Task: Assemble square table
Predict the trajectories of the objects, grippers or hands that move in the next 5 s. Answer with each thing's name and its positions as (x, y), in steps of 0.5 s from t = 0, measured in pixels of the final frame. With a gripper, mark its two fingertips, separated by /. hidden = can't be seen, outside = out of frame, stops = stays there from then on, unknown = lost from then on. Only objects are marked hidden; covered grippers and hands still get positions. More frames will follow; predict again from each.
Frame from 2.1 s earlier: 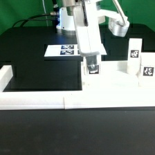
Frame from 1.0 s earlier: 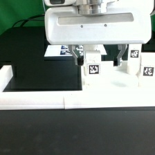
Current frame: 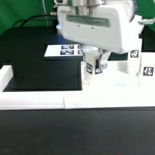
gripper: (92, 64)/(100, 67) (95, 64)/(97, 68) (89, 63)/(107, 69) (84, 64)/(114, 66) (88, 65)/(106, 65) (90, 65)/(101, 67) (95, 64)/(97, 68) (90, 64)/(105, 70) (85, 66)/(110, 69) (83, 68)/(111, 68) (89, 67)/(100, 69)

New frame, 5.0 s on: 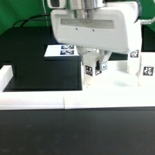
gripper: (89, 67)/(100, 69) (95, 66)/(97, 70) (92, 65)/(101, 72) (84, 66)/(108, 70) (83, 68)/(111, 67) (86, 68)/(98, 69) (91, 65)/(94, 70) (92, 65)/(91, 71) (90, 64)/(106, 71) (83, 69)/(112, 71) (89, 69)/(101, 71)

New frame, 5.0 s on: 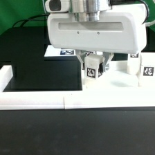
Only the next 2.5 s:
gripper: (89, 69)/(101, 71) (94, 68)/(98, 73) (97, 69)/(94, 74) (97, 69)/(92, 74) (104, 57)/(93, 66) (108, 45)/(97, 52)

